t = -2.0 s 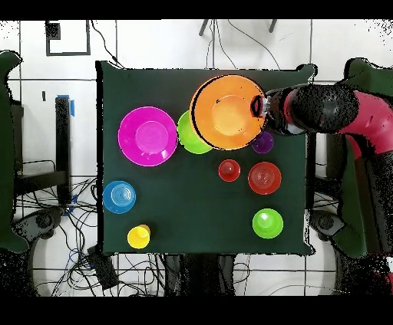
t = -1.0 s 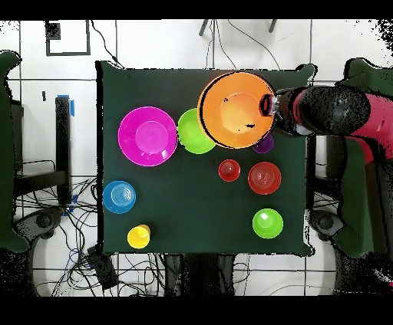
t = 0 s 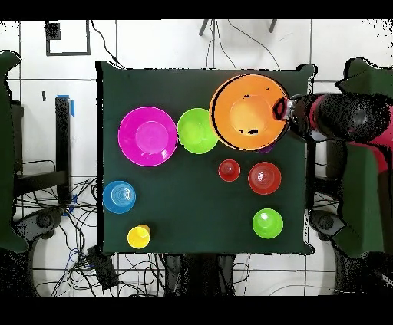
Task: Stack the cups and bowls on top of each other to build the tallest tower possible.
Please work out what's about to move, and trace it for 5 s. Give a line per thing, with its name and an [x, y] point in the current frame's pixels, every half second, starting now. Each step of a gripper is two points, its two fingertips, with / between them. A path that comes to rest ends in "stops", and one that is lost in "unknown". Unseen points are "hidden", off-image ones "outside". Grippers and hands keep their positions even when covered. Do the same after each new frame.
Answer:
large orange bowl: [249, 112] [249, 114] [247, 114] [246, 113] [247, 114] [247, 115] [252, 118] [257, 124] [254, 136] [245, 145] [245, 145]
gripper: [279, 108]/[279, 108] [277, 111]/[277, 111] [274, 111]/[274, 111] [274, 109]/[274, 109] [274, 110]/[274, 110] [275, 111]/[275, 111] [278, 112]/[278, 112] [284, 121]/[284, 121] [281, 136]/[281, 136] [271, 144]/[271, 144] [271, 143]/[271, 143]

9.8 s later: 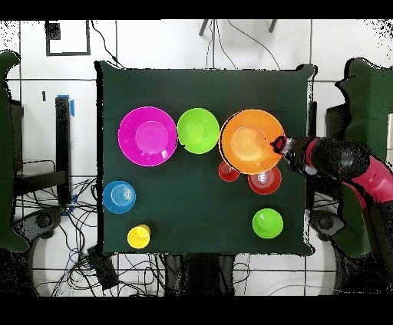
gripper: [274, 143]/[274, 143] [274, 143]/[276, 144] [270, 142]/[280, 145] [274, 141]/[284, 144] [280, 139]/[290, 142] [287, 136]/[298, 140] [293, 133]/[304, 137] [299, 128]/[311, 132] [295, 124]/[307, 128] [282, 124]/[296, 128] [268, 125]/[282, 128]

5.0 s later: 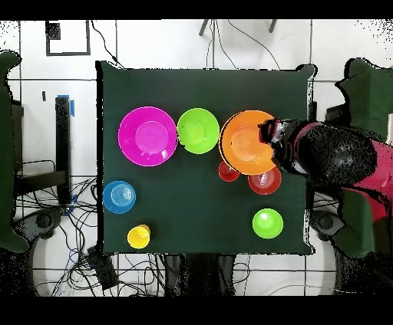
gripper: [268, 125]/[282, 128] [253, 117]/[267, 122] [243, 118]/[257, 123] [236, 121]/[251, 126] [231, 123]/[245, 127] [229, 123]/[243, 128] [232, 126]/[246, 132] [234, 126]/[248, 132] [224, 126]/[238, 132] [218, 126]/[232, 132] [216, 128]/[229, 134]

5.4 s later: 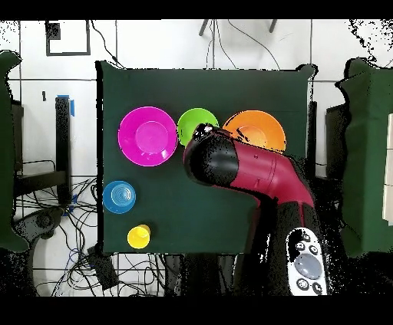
gripper: [215, 129]/[227, 135] [214, 130]/[227, 136] [211, 130]/[224, 137] [202, 127]/[214, 134] [199, 124]/[211, 130] [200, 119]/[212, 126] stops

